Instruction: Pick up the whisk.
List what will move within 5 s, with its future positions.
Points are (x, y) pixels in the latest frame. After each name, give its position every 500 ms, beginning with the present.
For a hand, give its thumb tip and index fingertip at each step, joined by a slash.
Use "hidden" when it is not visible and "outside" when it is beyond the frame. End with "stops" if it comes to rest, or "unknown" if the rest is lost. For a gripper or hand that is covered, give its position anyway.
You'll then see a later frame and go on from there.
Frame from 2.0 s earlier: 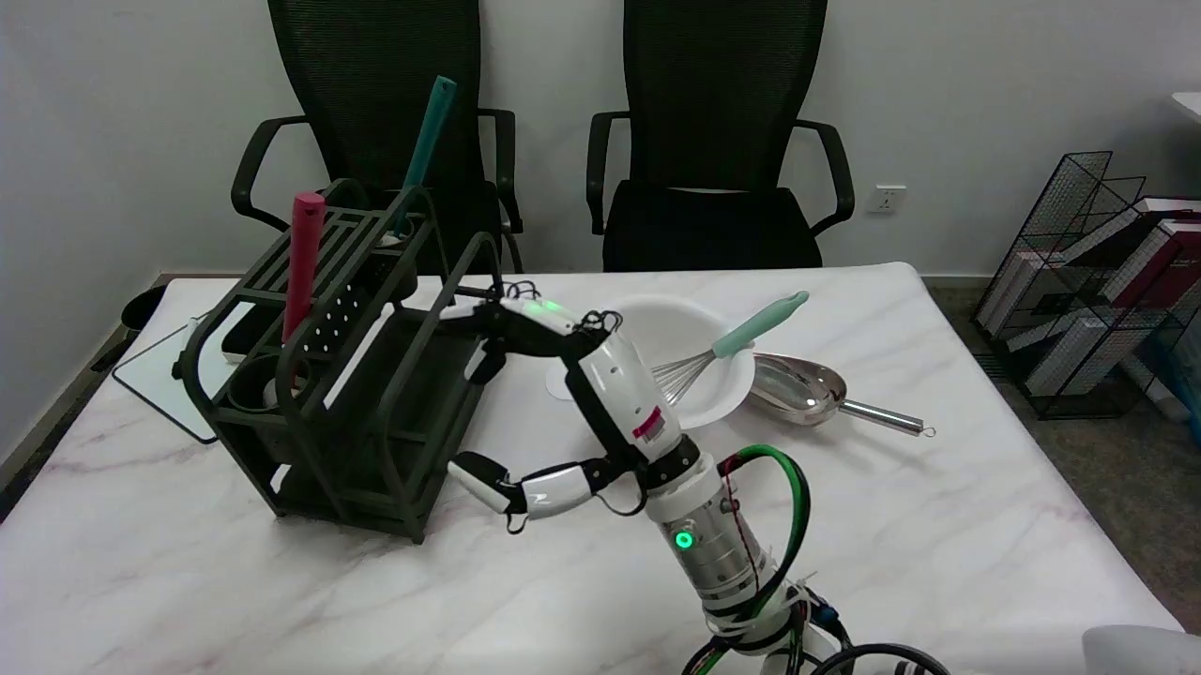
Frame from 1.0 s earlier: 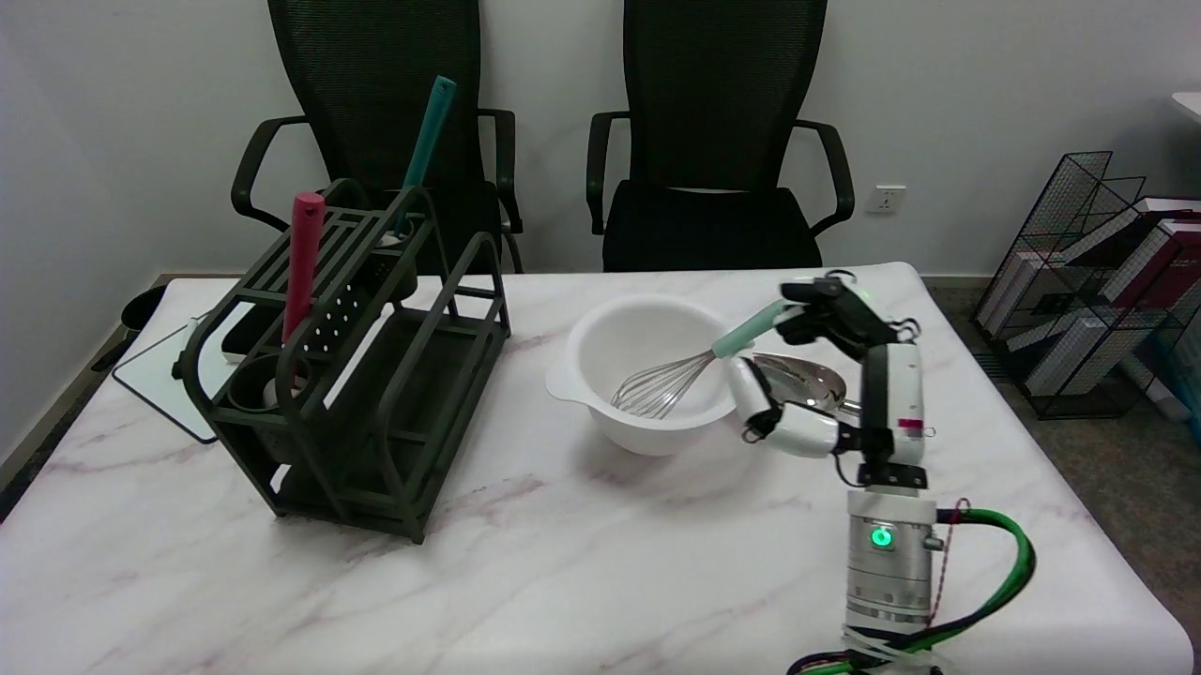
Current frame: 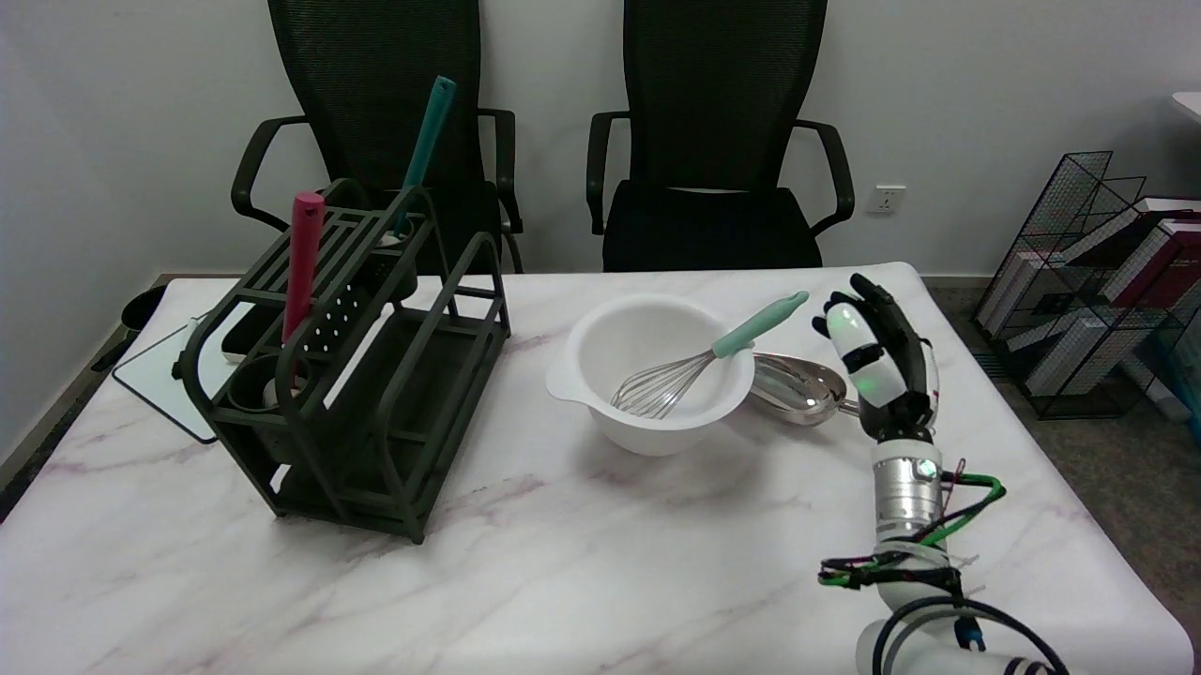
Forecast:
five-fingered robot hand: (837, 308)/(856, 279) (897, 274)/(893, 261) (876, 274)/(863, 270) (833, 255)/(811, 257) (823, 253)/(800, 256) (817, 251)/(794, 253) (817, 249)/(792, 246) (808, 245)/(781, 240) (795, 242)/(768, 234) (794, 236)/(759, 230) (792, 229)/(751, 227)

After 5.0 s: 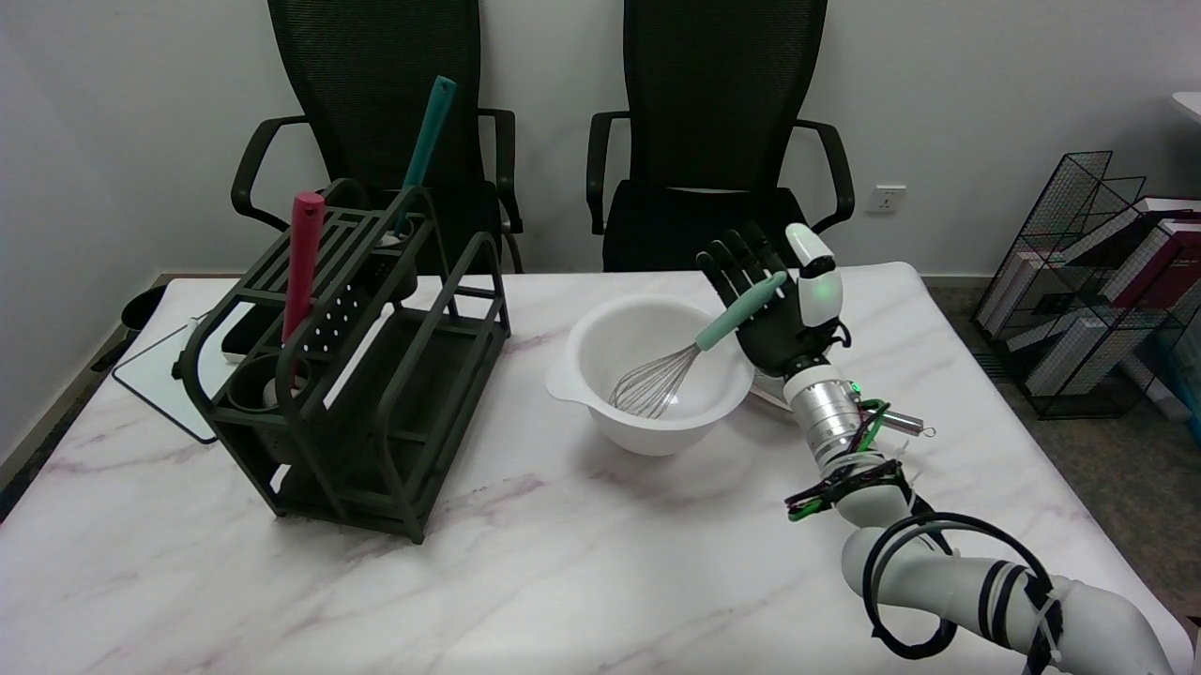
whisk with mint green handle: (700, 345) (701, 350) (703, 355) (706, 357) (703, 352) (693, 345) (697, 333) (712, 316) (764, 316) (825, 320) (887, 324)
five-fingered robot hand: (792, 229)/(751, 227) (785, 234)/(744, 229) (778, 238)/(740, 233) (778, 235)/(747, 246) (777, 225)/(760, 272) (754, 226)/(755, 294) (764, 213)/(763, 283) (797, 192)/(790, 264) (876, 205)/(864, 277) (966, 226)/(949, 297) (1057, 247)/(1034, 317)

